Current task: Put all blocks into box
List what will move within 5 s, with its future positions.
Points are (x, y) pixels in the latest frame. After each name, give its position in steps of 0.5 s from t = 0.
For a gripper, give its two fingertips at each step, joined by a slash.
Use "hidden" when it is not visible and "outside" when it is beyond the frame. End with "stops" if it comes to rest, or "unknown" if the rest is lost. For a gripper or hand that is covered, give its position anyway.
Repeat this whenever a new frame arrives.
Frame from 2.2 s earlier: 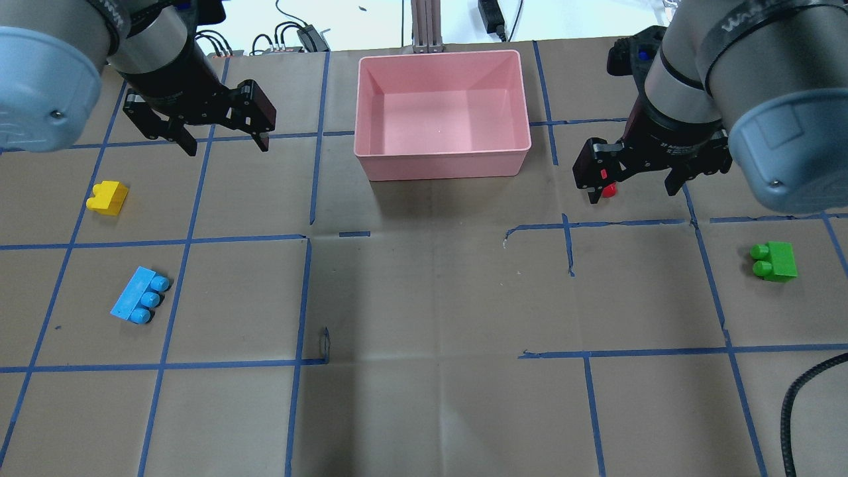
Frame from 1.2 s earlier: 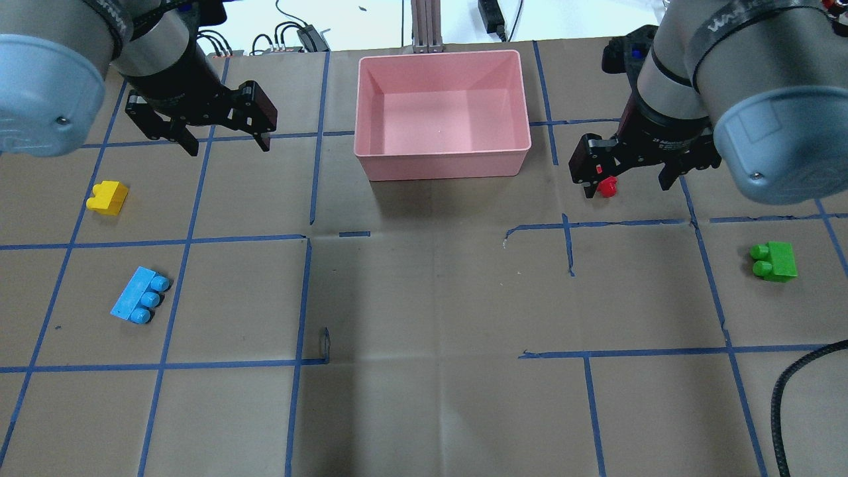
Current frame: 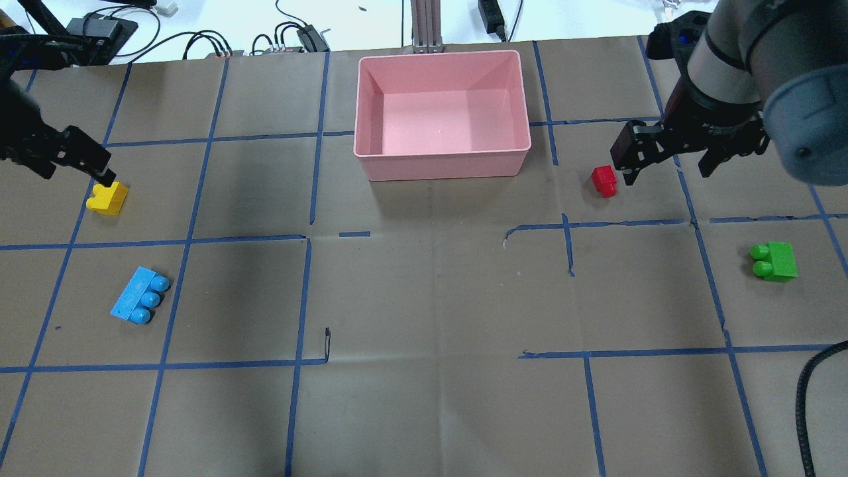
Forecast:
blue block: (139, 294) (139, 294) (139, 294) (139, 294) (139, 294) (139, 294) (140, 296) (141, 298) (140, 298) (139, 269) (144, 197)
green block: (774, 261) (774, 261) (774, 261) (774, 261) (774, 261) (774, 261) (774, 261) (774, 261) (774, 262) (754, 234) (697, 157)
robot's left gripper: (59, 174)/(114, 181) (47, 217)/(93, 228) (94, 244)/(135, 254) (127, 266)/(165, 277) (137, 273)/(174, 284) (139, 278)/(174, 289) (142, 283)/(175, 294) (145, 286)/(173, 295) (148, 288)/(172, 296) (132, 270)/(157, 278) (106, 193)/(136, 198)
robot's right gripper: (631, 178)/(700, 171) (758, 129)/(837, 139) (793, 157)/outside (787, 199)/outside (776, 240)/(834, 238) (761, 256)/(815, 255) (749, 254)/(800, 255) (745, 256)/(795, 257) (748, 261)/(788, 262) (762, 253)/(795, 254) (767, 167)/(803, 163)

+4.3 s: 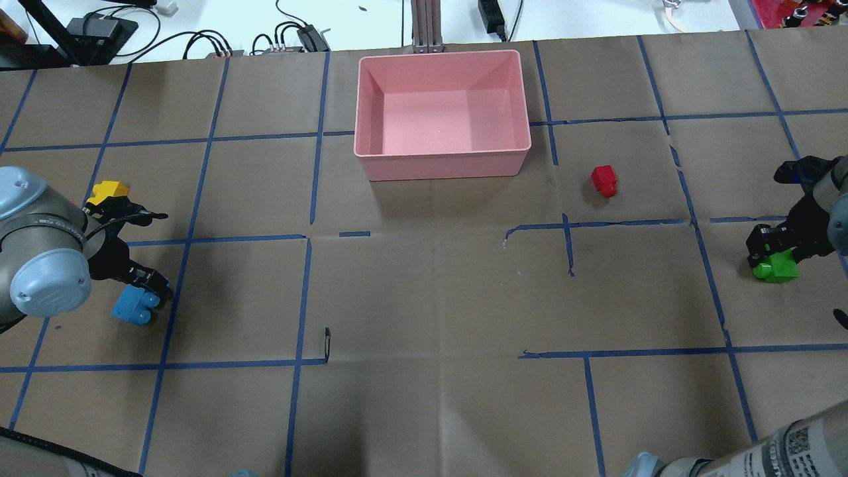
blue block: (138, 297) (142, 224) (147, 152) (193, 100) (248, 88) (294, 95) (371, 102) (405, 113) (403, 118) stops
green block: (775, 264) (719, 186) (662, 109) (571, 66) (500, 79) (472, 112) stops
robot's left gripper: (142, 283)/(167, 291) (110, 228)/(138, 234) (123, 141)/(155, 142) (184, 89)/(216, 86) (248, 81)/(281, 77) (280, 91)/(311, 85) (360, 99)/(389, 91) (389, 105)/(417, 97) (382, 88)/(424, 75) (320, 50)/(367, 36) (193, 65)/(241, 54)
robot's right gripper: (753, 262)/(786, 263) (780, 211)/(816, 210) (689, 101)/(721, 94) (542, 59)/(571, 57) (472, 57)/(500, 59) (463, 58)/(506, 60) (519, 50)/(564, 51) (614, 82)/(666, 74) (609, 130)/(658, 121) (583, 155)/(628, 147) (578, 174)/(622, 167)

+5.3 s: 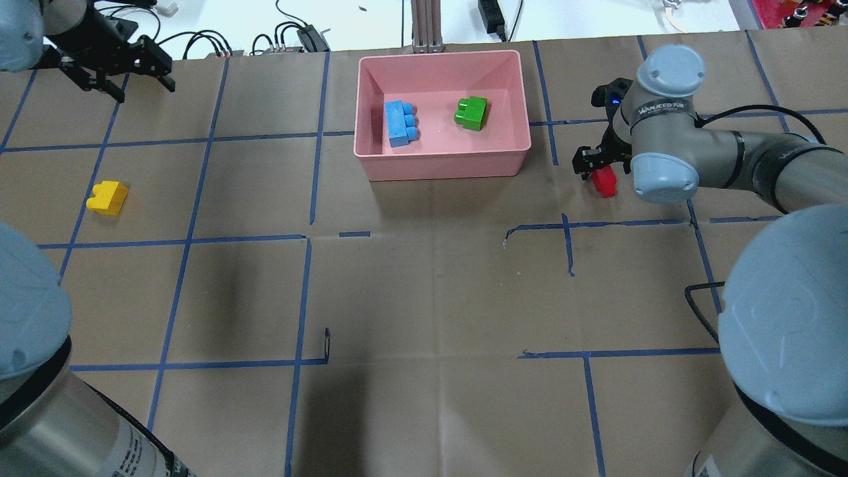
red block: (604, 180) (602, 183) (599, 183) (600, 183) (604, 119) (535, 61) (478, 50) (447, 86) (435, 95) (429, 97) (425, 98)
yellow block: (107, 199) (107, 199) (107, 199) (107, 199) (107, 199) (107, 199) (107, 198) (105, 196) (130, 151) (164, 93) (238, 51)
robot's left gripper: (124, 99)/(170, 89) (67, 147)/(108, 142) (75, 172)/(114, 170) (91, 192)/(128, 192) (84, 200)/(121, 202) (86, 201)/(122, 203) (89, 199)/(122, 201) (95, 198)/(119, 200) (79, 160)/(105, 162) (95, 81)/(125, 83) (228, 52)/(260, 45)
robot's right gripper: (584, 176)/(624, 170) (585, 176)/(611, 174) (585, 176)/(604, 174) (588, 176)/(604, 175) (594, 117)/(611, 115) (534, 26)/(550, 27) (459, 24)/(474, 30) (447, 28)/(469, 39) (442, 24)/(481, 42) (476, 39)/(523, 52) (534, 78)/(596, 81)

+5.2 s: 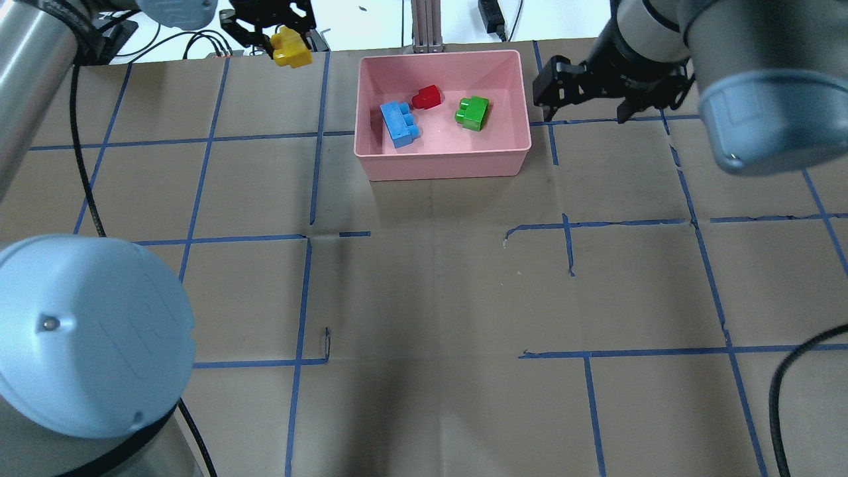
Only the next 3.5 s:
yellow block: (290, 48) (386, 85) (411, 102) (431, 115) stops
robot's left gripper: (277, 55)/(309, 46) (372, 88)/(401, 79) (383, 98)/(421, 87) (359, 77)/(406, 67) (278, 83)/(336, 80) (211, 144)/(274, 143) (205, 167)/(270, 166) (205, 168)/(270, 167)
robot's right gripper: (549, 116)/(616, 118) (592, 193)/(668, 190) (596, 200)/(673, 198) (590, 213)/(663, 211) stops

